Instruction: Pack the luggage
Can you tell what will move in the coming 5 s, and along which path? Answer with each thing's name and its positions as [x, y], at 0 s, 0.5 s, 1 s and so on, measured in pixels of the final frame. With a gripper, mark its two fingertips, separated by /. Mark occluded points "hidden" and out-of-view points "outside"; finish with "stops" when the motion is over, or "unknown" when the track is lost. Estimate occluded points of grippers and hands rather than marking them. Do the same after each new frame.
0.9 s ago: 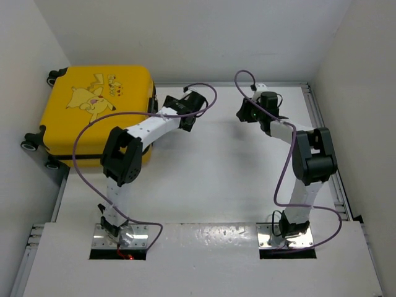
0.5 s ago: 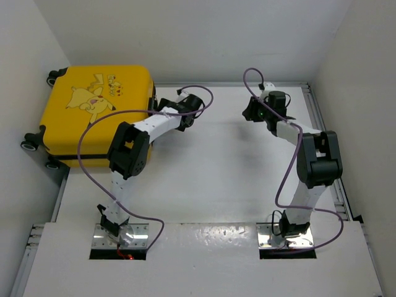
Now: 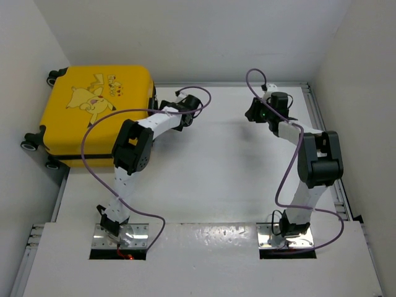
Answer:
yellow Pikachu suitcase: [97, 116] [99, 115] [123, 112] [157, 111] [154, 110] [150, 108] [148, 108] [147, 108] stops
robot's left gripper: [155, 121]/[169, 126] [159, 122]/[161, 123] [179, 121]/[181, 123] [211, 142]/[213, 144] [197, 149]/[198, 150] [191, 149]/[192, 151] [189, 150]/[190, 151] stops
robot's right gripper: [246, 113]/[252, 113] [255, 115]/[261, 115] [267, 116]/[272, 117] [265, 124]/[269, 124] [241, 146]/[244, 145] [221, 137]/[226, 136] [204, 130]/[211, 129] [194, 131]/[201, 129] [195, 126]/[201, 124] [217, 113]/[221, 113] [207, 127]/[211, 126]

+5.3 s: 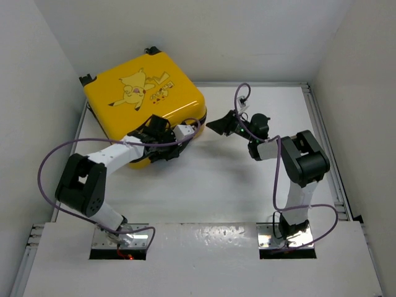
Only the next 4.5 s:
yellow Pikachu suitcase: [144, 108] [143, 110] [143, 110] [143, 110] [143, 110] [143, 110] [141, 111] [139, 111] [135, 110] [133, 110]
robot's left gripper: [179, 155]/[180, 156] [173, 159]/[174, 161] [173, 159]/[173, 161] [173, 159]/[173, 161] [173, 159]/[173, 161] [172, 159]/[173, 161] [168, 161]/[168, 163] [161, 162]/[162, 164] [162, 155]/[163, 157] [165, 116]/[178, 134]
robot's right gripper: [206, 124]/[209, 123] [195, 140]/[196, 140] [194, 143]/[196, 141] [190, 141]/[192, 139] [188, 140]/[189, 138] [186, 138]/[186, 138] [201, 135]/[201, 135] [203, 121]/[203, 121] [196, 109]/[196, 109] [223, 99]/[233, 96]

